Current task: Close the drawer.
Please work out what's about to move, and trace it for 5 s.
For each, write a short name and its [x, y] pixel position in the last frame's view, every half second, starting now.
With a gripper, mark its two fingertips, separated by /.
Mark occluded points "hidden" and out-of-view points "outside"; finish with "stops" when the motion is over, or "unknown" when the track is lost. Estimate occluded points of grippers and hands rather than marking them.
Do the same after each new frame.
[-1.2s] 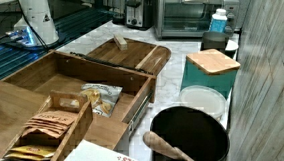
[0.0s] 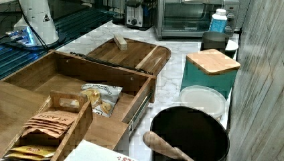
wooden drawer with black handle: [86, 88] [86, 88] [86, 88] [86, 88] [86, 88] [85, 90] [76, 98] [64, 110] [51, 123] [40, 134] [40, 134]
bag of chips: [97, 100] [97, 100] [97, 100] [97, 100] [97, 100] [96, 102] [89, 110] hidden hidden hidden hidden
robot gripper: [150, 9]/[148, 8] [144, 35]/[142, 34] [138, 57]/[136, 56] [131, 64]/[129, 64] [125, 66]/[123, 65] [119, 68]/[117, 67] [114, 75]/[111, 74] [105, 84]/[102, 83] [94, 94]/[91, 93] [85, 102]/[82, 101] [85, 103]/[82, 101]

